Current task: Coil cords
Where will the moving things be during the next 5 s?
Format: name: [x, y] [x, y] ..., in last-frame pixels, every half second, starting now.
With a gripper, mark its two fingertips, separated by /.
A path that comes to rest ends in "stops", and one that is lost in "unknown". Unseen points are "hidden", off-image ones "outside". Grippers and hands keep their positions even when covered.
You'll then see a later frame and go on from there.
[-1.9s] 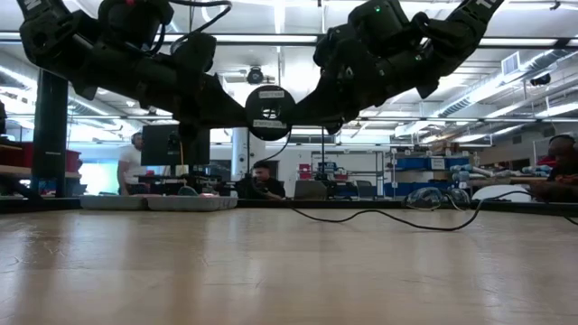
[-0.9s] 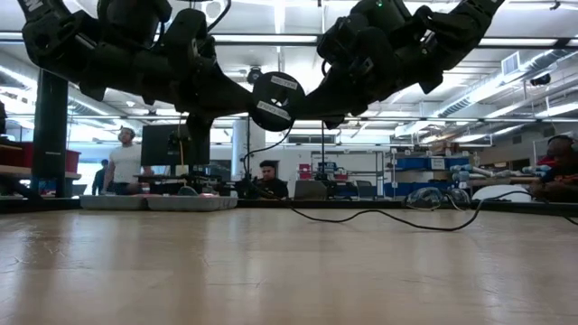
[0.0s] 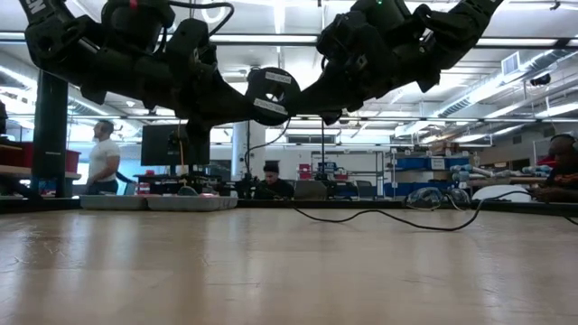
black spool with white labels: [273, 97] [273, 94] [261, 105] [249, 117] [244, 120] stops
thin black cord: [388, 215] [388, 215] [389, 215] [390, 216] [390, 216] [390, 216] [390, 217] [390, 218] [397, 210] [404, 203] [405, 203]
robot's left gripper: [260, 114]/[260, 110] [261, 109]/[261, 109] [255, 118]/[255, 118] [238, 130]/[238, 130] [235, 133]/[235, 133] [233, 136]/[233, 136] [233, 136]/[233, 136] [232, 135]/[232, 135] [230, 144]/[230, 144] [229, 150]/[229, 150] [237, 126]/[237, 126]
robot's right gripper: [286, 107]/[286, 107] [286, 105]/[286, 105] [294, 112]/[293, 115] [318, 139]/[318, 141] [276, 172]/[277, 174] [280, 181]/[284, 182] [284, 189]/[288, 190] [269, 172]/[269, 172] [236, 121]/[236, 121] [267, 103]/[267, 103] [285, 141]/[285, 142]

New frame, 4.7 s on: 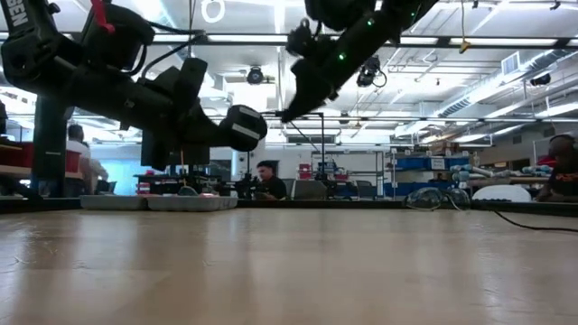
black spool with white labels: [243, 128] [243, 121] [244, 115] [244, 108] [246, 96] [247, 95] [245, 100] stops
thin black cord: [406, 200] [405, 205] [403, 209] [402, 213] [400, 214] [399, 214] [397, 209] [394, 204] [386, 196] [379, 191] [378, 191]
robot's left gripper: [233, 142]/[233, 142] [236, 126]/[236, 126] [235, 128]/[235, 128] [237, 120]/[237, 120] [239, 110]/[239, 110] [239, 110]/[239, 110] [239, 114]/[239, 114] [233, 136]/[233, 136] [236, 119]/[236, 119] [238, 120]/[238, 120] [236, 126]/[236, 126]
robot's right gripper: [283, 120]/[283, 120] [291, 171]/[291, 171] [322, 173]/[322, 173] [295, 158]/[296, 159] [301, 185]/[304, 186] [298, 177]/[298, 177] [253, 170]/[253, 170] [218, 111]/[218, 111] [232, 143]/[232, 143] [218, 114]/[218, 114] [224, 123]/[224, 123]

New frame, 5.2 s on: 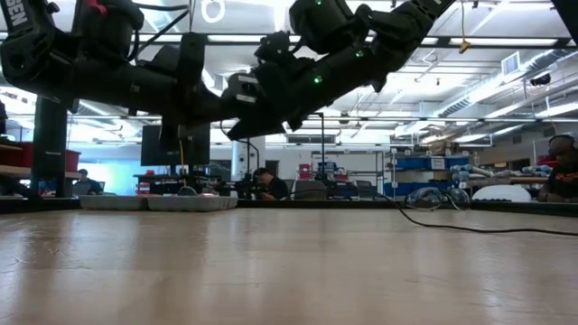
black spool with white labels: [245, 97] [245, 93] [245, 90] [245, 93] [242, 112] [241, 125] [243, 116] [244, 108] [245, 104] [244, 105] [243, 110]
thin black cord: [377, 191] [379, 193] [380, 195] [381, 195] [383, 193] [393, 195] [393, 193] [393, 193] [393, 193] [389, 194] [382, 198]
robot's left gripper: [239, 112]/[239, 112] [237, 118]/[237, 118] [239, 108]/[239, 108] [240, 106]/[240, 106] [234, 129]/[234, 129] [230, 140]/[230, 140] [234, 131]/[234, 131] [237, 120]/[237, 120] [237, 120]/[237, 120] [237, 118]/[237, 118] [235, 126]/[235, 126]
robot's right gripper: [231, 135]/[231, 135] [226, 118]/[226, 118] [241, 143]/[241, 143] [248, 145]/[248, 145] [228, 119]/[228, 119] [263, 112]/[263, 112] [344, 127]/[344, 127] [302, 165]/[306, 167] [290, 172]/[298, 176] [282, 184]/[283, 185] [242, 154]/[242, 154]

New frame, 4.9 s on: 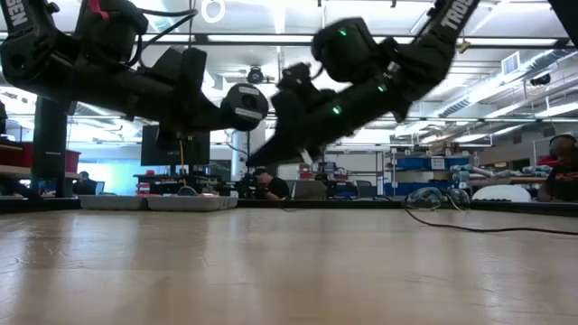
black spool with white labels: [244, 107] [240, 130] [243, 120] [252, 119] [250, 116] [247, 102] [245, 91] [246, 98] [248, 100] stops
thin black cord: [384, 196] [371, 213] [386, 207] [390, 211] [387, 210] [384, 213] [384, 215] [383, 218] stops
robot's left gripper: [236, 122]/[236, 122] [228, 146]/[228, 146] [234, 135]/[234, 135] [238, 119]/[238, 119] [237, 116]/[237, 116] [234, 96]/[234, 96] [229, 89]/[229, 89] [229, 101]/[229, 101] stops
robot's right gripper: [249, 164]/[249, 164] [238, 104]/[238, 104] [280, 121]/[280, 121] [303, 169]/[304, 169] [318, 173]/[321, 176] [352, 154]/[355, 159] [328, 155]/[331, 157] [284, 118]/[289, 121] [278, 109]/[280, 113] [296, 127]/[301, 128] [292, 105]/[294, 109]

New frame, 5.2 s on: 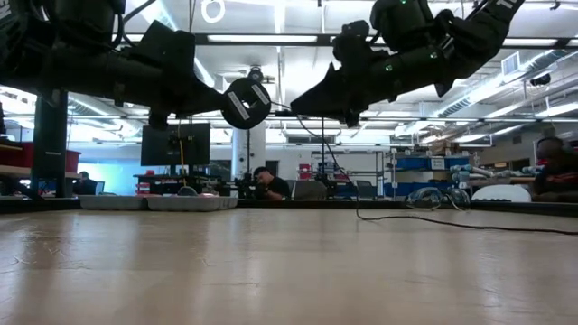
black spool with white labels: [246, 104] [245, 99] [245, 95] [244, 98] [244, 105] [244, 110] [248, 103] [250, 103] [250, 110] [250, 115] [250, 120]
robot's left gripper: [231, 102]/[231, 102] [229, 101]/[229, 101] [230, 92]/[230, 92] [230, 93]/[230, 93] [229, 103]/[229, 103] [229, 106]/[229, 106] [235, 98]/[235, 98] [236, 99]/[236, 99] [236, 114]/[236, 114] [235, 127]/[235, 127] [234, 129]/[234, 129]
robot's right gripper: [292, 106]/[294, 110] [295, 114]/[296, 119] [308, 149]/[308, 149] [307, 184]/[308, 185] [328, 166]/[330, 171] [300, 110]/[302, 116] [275, 97]/[275, 105] [271, 96]/[271, 97] [273, 103]/[273, 103] stops

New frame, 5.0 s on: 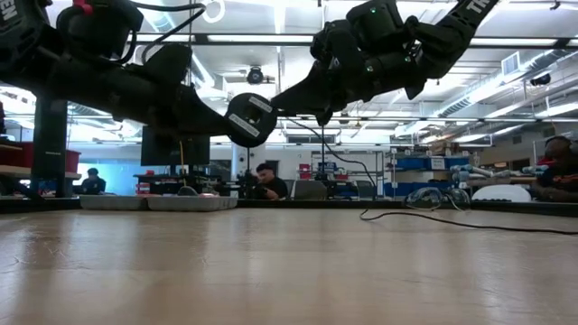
black spool with white labels: [250, 120] [247, 113] [247, 89] [248, 88] [247, 90] [241, 106] stops
thin black cord: [377, 217] [377, 216] [379, 217] [379, 216] [376, 215] [363, 219] [371, 209] stops
robot's left gripper: [234, 129]/[234, 129] [231, 123]/[231, 123] [235, 99]/[235, 99] [235, 99]/[235, 99] [236, 94]/[236, 94] [228, 118]/[228, 118] [223, 116]/[223, 116] stops
robot's right gripper: [273, 102]/[273, 103] [325, 125]/[326, 127] [313, 129]/[314, 132] [310, 136]/[311, 137] [293, 170]/[293, 170] [229, 151]/[229, 151] [258, 185]/[259, 185] [303, 170]/[304, 170] [305, 140]/[306, 141] [316, 148]/[317, 150] [313, 143]/[315, 146]

